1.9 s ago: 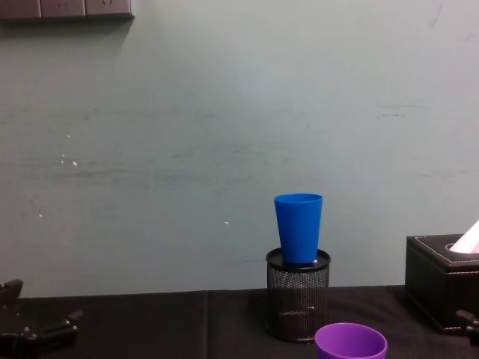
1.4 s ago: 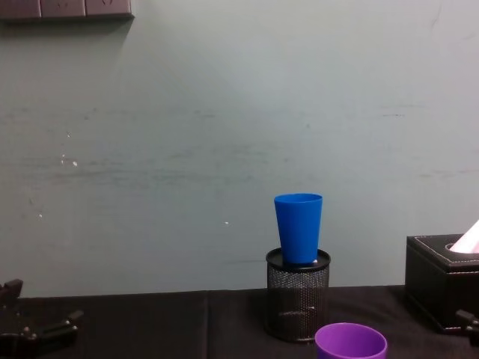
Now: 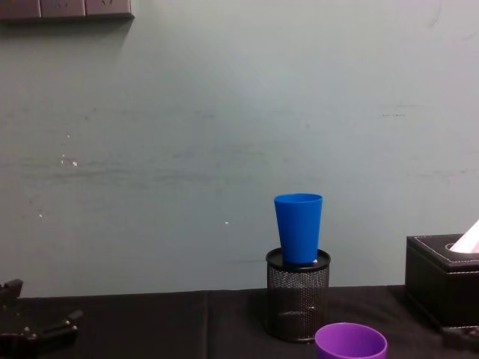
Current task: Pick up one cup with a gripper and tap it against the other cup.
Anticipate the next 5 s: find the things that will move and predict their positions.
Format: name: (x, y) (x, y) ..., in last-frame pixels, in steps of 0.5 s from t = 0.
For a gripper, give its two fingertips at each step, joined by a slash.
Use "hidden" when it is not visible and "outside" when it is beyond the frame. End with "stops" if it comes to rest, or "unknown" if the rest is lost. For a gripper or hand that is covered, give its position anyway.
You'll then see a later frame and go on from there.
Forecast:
purple plastic cup: (350, 358) (349, 358) (346, 358) (343, 353) (346, 323) (349, 297) (351, 287) (353, 276) (354, 268) stops
robot's right gripper: outside/(447, 334) outside/(391, 345) outside/(355, 334) outside/(343, 332) (301, 341)/(332, 319) (312, 266)/(346, 248) (315, 244)/(351, 229) stops

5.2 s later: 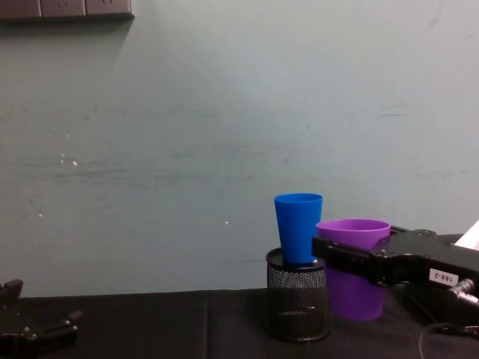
purple plastic cup: (354, 268) (354, 268) (354, 268) (335, 234) (313, 236) (309, 238) (310, 237) stops
robot's right gripper: (315, 245)/(350, 230) (315, 245)/(350, 230) (315, 245)/(350, 230) (298, 206)/(334, 194) (276, 218)/(311, 208) (278, 220)/(312, 212) (283, 219)/(316, 213) (279, 214)/(313, 209) stops

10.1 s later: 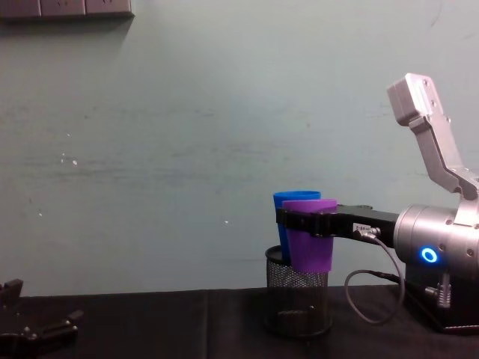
purple plastic cup: (310, 234) (310, 234) (310, 234) (312, 240) (324, 269) (336, 298) (346, 327) (353, 354) (361, 358) (366, 358) (366, 358)
robot's right gripper: (280, 215)/(313, 209) (280, 215)/(313, 209) (280, 215)/(313, 209) (280, 215)/(313, 210) (287, 246)/(321, 236) (295, 261)/(332, 249) (309, 309)/(347, 293) (316, 340)/(355, 322) (308, 336)/(360, 313) (318, 283)/(372, 265) (389, 275)/(447, 260)

